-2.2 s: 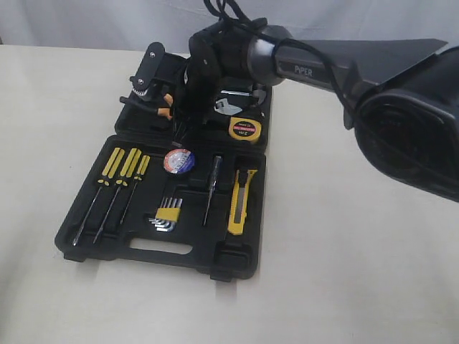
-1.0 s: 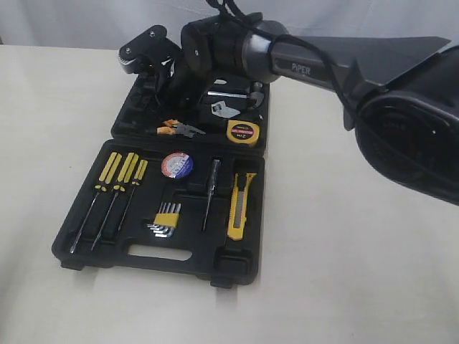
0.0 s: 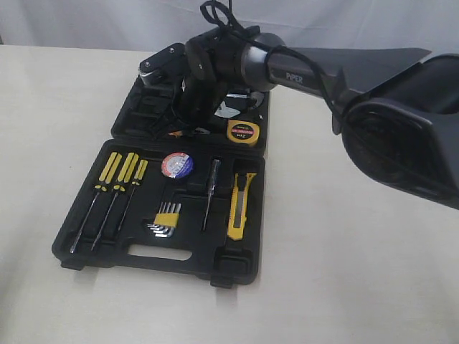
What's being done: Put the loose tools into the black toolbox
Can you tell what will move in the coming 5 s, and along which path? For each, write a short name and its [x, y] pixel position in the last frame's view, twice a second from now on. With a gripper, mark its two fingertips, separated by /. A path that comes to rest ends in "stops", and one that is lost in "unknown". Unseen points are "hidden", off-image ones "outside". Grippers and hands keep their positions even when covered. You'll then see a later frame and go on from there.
black toolbox: [174, 178] [174, 178] [174, 178] [174, 178] [174, 178] [174, 178] [174, 178] [182, 172] [203, 175] [223, 173] [244, 158]
robot's right gripper: [183, 130]/[183, 130] [181, 103]/[181, 103] [95, 143]/[95, 143] [117, 241]/[117, 241] [144, 296]/[144, 295] [132, 312]/[151, 260] [136, 288]/[148, 248] [155, 265]/[159, 247] [188, 232]/[190, 214] [189, 176]/[190, 161] [252, 96]/[254, 84]

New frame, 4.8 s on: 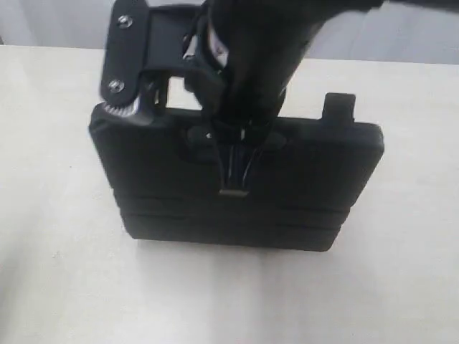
black toolbox: [235, 171] [258, 140] [239, 149] [236, 152] stops
robot's right gripper: [227, 131]/[229, 117] [254, 78]/[256, 67] [238, 95]/[240, 86] [231, 102]/[246, 59] [232, 73]/[258, 34] [287, 41]/[287, 41] [351, 30]/[352, 30] [398, 50]/[398, 50] outside outside outside

